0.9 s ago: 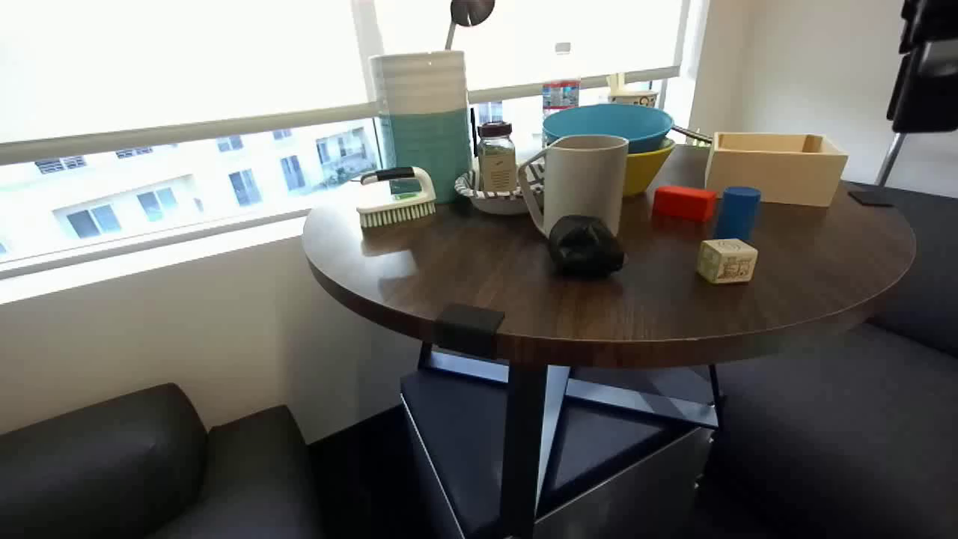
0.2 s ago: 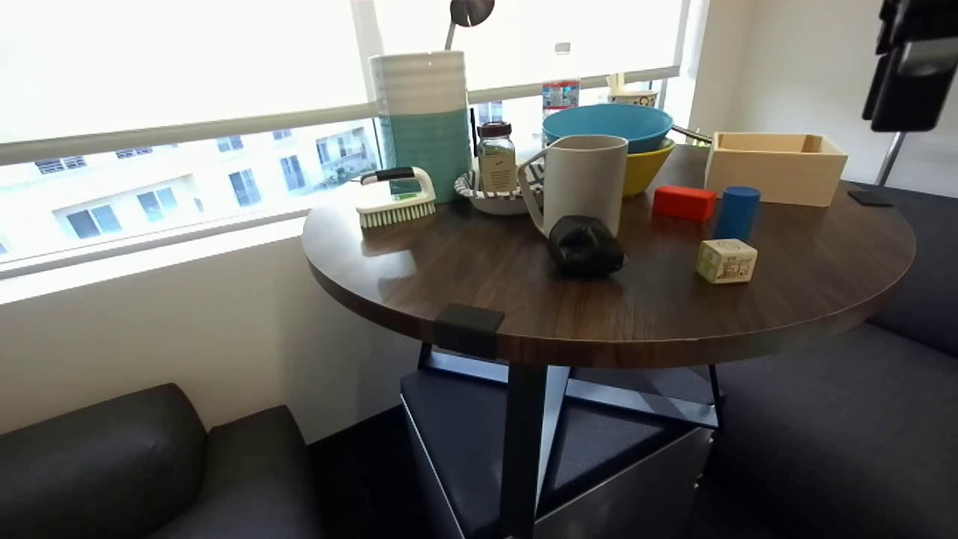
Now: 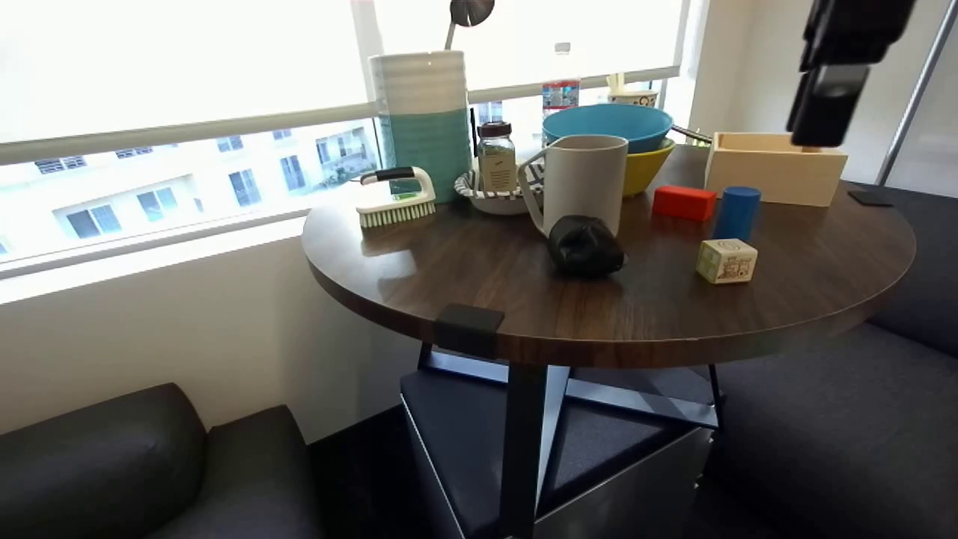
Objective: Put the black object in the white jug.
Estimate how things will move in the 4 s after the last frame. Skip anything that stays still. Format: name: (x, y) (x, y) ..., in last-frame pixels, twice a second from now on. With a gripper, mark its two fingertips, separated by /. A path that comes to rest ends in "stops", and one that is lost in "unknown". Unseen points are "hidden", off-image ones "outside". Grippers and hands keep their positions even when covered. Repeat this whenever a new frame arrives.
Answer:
black crumpled object: (585, 246) (585, 246) (585, 246) (583, 247) (580, 236) (580, 171) (586, 91) hidden hidden
black robot gripper: (816, 144)/(804, 130) (675, 196)/(698, 176) (576, 239)/(628, 214) (567, 253)/(612, 236) (576, 240)/(600, 229) (582, 172)/(600, 165) (587, 91)/(605, 87) (582, 62)/(618, 57) (575, 64)/(630, 57)

